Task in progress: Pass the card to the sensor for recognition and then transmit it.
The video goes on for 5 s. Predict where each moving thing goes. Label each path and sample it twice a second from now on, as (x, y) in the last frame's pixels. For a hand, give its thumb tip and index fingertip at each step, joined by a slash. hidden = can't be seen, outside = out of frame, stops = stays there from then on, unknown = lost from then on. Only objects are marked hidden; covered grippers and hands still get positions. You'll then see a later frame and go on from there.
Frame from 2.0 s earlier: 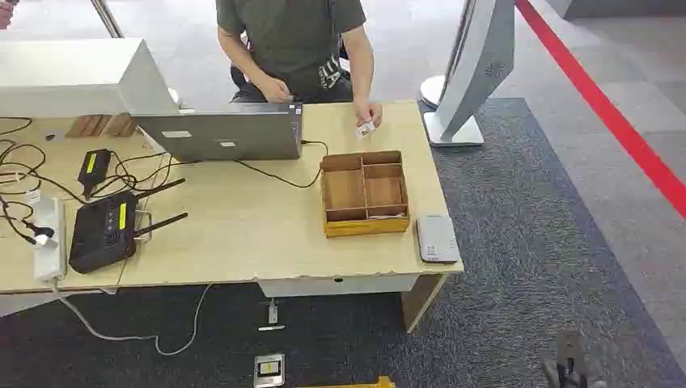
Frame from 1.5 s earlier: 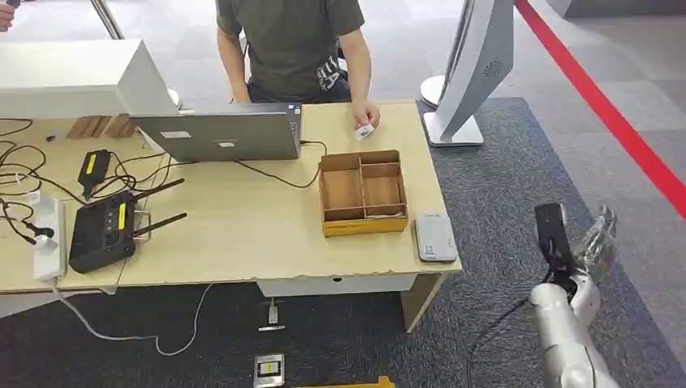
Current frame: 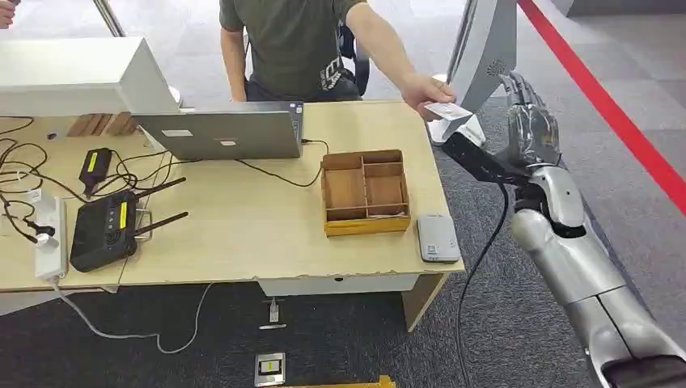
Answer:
white ID card: (448, 111) (448, 118) (447, 124) (448, 133) (450, 152) (453, 170) (450, 192) (445, 210) (443, 218) stops
robot hand: (478, 143)/(504, 76) (466, 141)/(484, 93) (454, 139)/(463, 111) (444, 141)/(447, 128) (445, 160)/(449, 146) (447, 178)/(451, 165) (446, 199)/(443, 189) (442, 217)/(437, 208) (441, 225)/(435, 217) stops
human hand on the right: (443, 102)/(441, 111) (445, 109)/(440, 118) (446, 116)/(440, 125) (441, 121)/(434, 131) (408, 121)/(408, 130) (374, 120)/(381, 130) (362, 122)/(369, 131) stops

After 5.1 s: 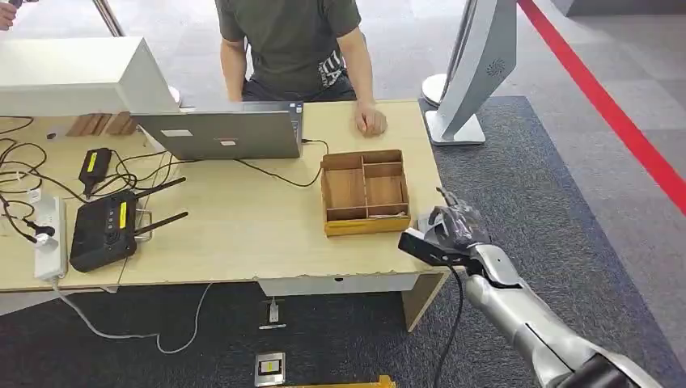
white ID card: (438, 219) (435, 143) (397, 117) (385, 118) (377, 112) (348, 96) (340, 117) (342, 117) (343, 119) hidden hidden
robot hand: (435, 225)/(431, 219) (432, 151)/(427, 144) (395, 126)/(389, 117) (384, 130)/(378, 122) (382, 138)/(379, 118) (382, 157)/(387, 98) (404, 179)/(412, 125) (405, 190)/(411, 131) (394, 207)/(392, 141) (388, 211)/(385, 149) (383, 213)/(381, 155)
human hand on the right: (360, 122)/(366, 133) (359, 122)/(364, 133) (352, 103)/(364, 114) (363, 113)/(375, 120) (368, 110)/(377, 108) (344, 90)/(351, 97) (333, 106)/(341, 111) (330, 113)/(337, 121) (329, 118)/(338, 129) stops

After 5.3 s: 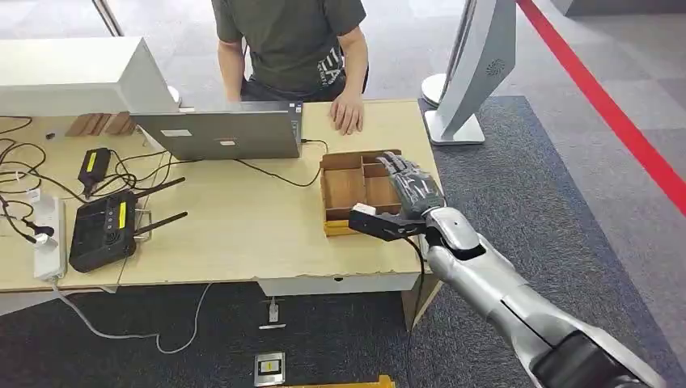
robot hand: (381, 214)/(378, 159) (403, 184)/(411, 130) (450, 189)/(460, 117) (425, 206)/(428, 136) (400, 223)/(396, 154) (384, 234)/(377, 169) (384, 225)/(379, 163) (389, 229)/(388, 174) (388, 232)/(386, 181) (388, 234)/(387, 185) (390, 234)/(390, 188)

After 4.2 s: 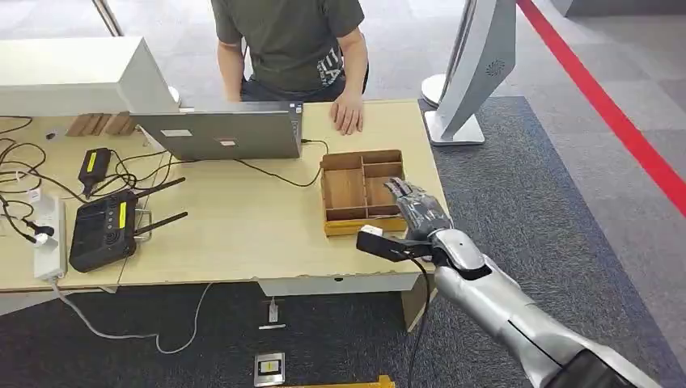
tan key card: (386, 217) (386, 217) (386, 218) (387, 220) (388, 221) (390, 222) (402, 208) (406, 186) (387, 158) (361, 124) (351, 110)
robot hand: (387, 234)/(386, 183) (389, 234)/(389, 186) (393, 230)/(391, 197) (397, 224)/(393, 212) (398, 225)/(394, 213) (400, 226)/(397, 214) (408, 210)/(405, 198) (413, 184)/(408, 173) (393, 154)/(388, 142) (367, 127)/(362, 105) (361, 134)/(358, 88)
human hand on the right: (331, 118)/(339, 129) (332, 118)/(339, 129) (332, 118)/(339, 129) (332, 118)/(339, 129) (332, 118)/(339, 129) (332, 118)/(339, 129) (332, 118)/(339, 129) (332, 115)/(338, 127) (337, 105)/(346, 119) (344, 97)/(353, 111) (346, 99)/(349, 111)

